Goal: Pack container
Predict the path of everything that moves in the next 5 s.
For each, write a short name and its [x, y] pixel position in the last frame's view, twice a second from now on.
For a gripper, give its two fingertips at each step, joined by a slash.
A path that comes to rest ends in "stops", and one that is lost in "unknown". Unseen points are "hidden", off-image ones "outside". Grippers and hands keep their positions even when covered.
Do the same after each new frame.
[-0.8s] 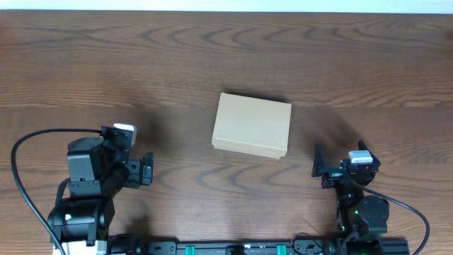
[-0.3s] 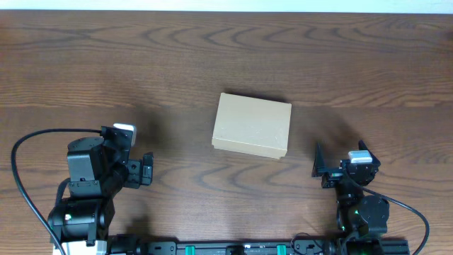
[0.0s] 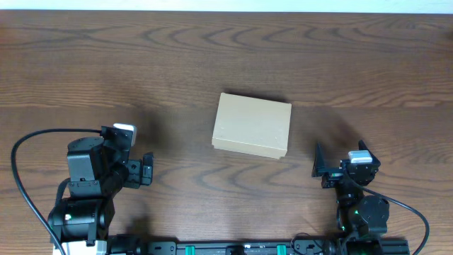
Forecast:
robot's left gripper: [113, 147]/[150, 154] [112, 117]/[151, 126] [93, 99]/[140, 109] [100, 122]/[144, 129] [106, 133]/[147, 138] [101, 145]/[140, 144] stops

